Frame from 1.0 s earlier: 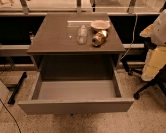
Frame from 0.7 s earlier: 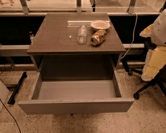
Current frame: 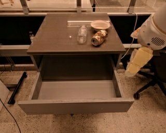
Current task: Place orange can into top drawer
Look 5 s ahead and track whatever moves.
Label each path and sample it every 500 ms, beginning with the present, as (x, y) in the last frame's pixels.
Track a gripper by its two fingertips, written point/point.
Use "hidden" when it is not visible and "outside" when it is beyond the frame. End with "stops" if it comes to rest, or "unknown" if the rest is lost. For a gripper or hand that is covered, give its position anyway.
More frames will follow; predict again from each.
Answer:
robot gripper with yellow fingers: (128, 75)/(132, 35) (119, 67)/(126, 34) (116, 65)/(125, 34) (110, 60)/(122, 31) (102, 53)/(117, 28) (95, 47)/(110, 27) (93, 44)/(107, 26) (93, 40)/(106, 25) (91, 39)/(103, 25) (89, 40)/(101, 27) (89, 41)/(100, 29)

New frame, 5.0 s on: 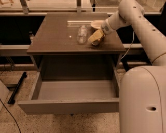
orange can: (98, 37) (100, 37) (101, 36) (99, 40) (89, 54) (87, 61) (84, 67) (82, 74) (82, 83) (82, 85) (79, 86)
robot gripper with yellow fingers: (89, 41)/(100, 29) (92, 41)/(101, 30) (93, 41)/(102, 29) (91, 46)/(100, 31) (83, 61)/(91, 44) (80, 68)/(88, 51) (77, 74)/(85, 58) (76, 81)/(82, 66) (77, 89)/(82, 75) (79, 92)/(84, 78) (79, 94)/(85, 78)

